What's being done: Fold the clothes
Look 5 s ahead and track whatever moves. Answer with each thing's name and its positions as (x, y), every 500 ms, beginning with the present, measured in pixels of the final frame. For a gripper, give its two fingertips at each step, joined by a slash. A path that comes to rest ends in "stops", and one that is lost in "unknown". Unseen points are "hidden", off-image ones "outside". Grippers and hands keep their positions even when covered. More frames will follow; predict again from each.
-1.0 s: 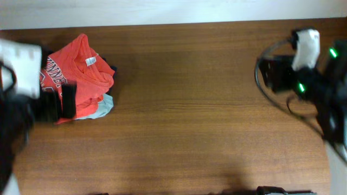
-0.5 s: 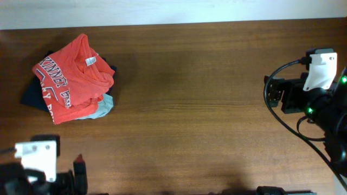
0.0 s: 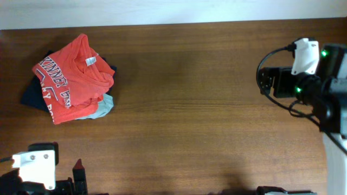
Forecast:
robot's left gripper: (34, 163)/(80, 159) (34, 163)/(80, 159) (34, 163)/(80, 159) (34, 163)/(80, 159) (34, 163)/(80, 159) (34, 163)/(80, 159) (34, 163)/(80, 159) (36, 160)/(81, 156) (54, 121)/(93, 120) (71, 116)/(104, 115) (81, 129)/(111, 128)
robot's right gripper: (258, 73)/(290, 72) (265, 104)/(297, 102) (267, 84)/(299, 84) (280, 90)/(319, 90) (246, 125)/(276, 119) (239, 128)/(268, 119) stops

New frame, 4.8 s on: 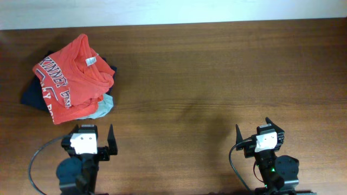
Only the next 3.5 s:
robot's left gripper: (79, 126)/(110, 125) (82, 131)/(112, 130) (85, 132)/(114, 131) stops

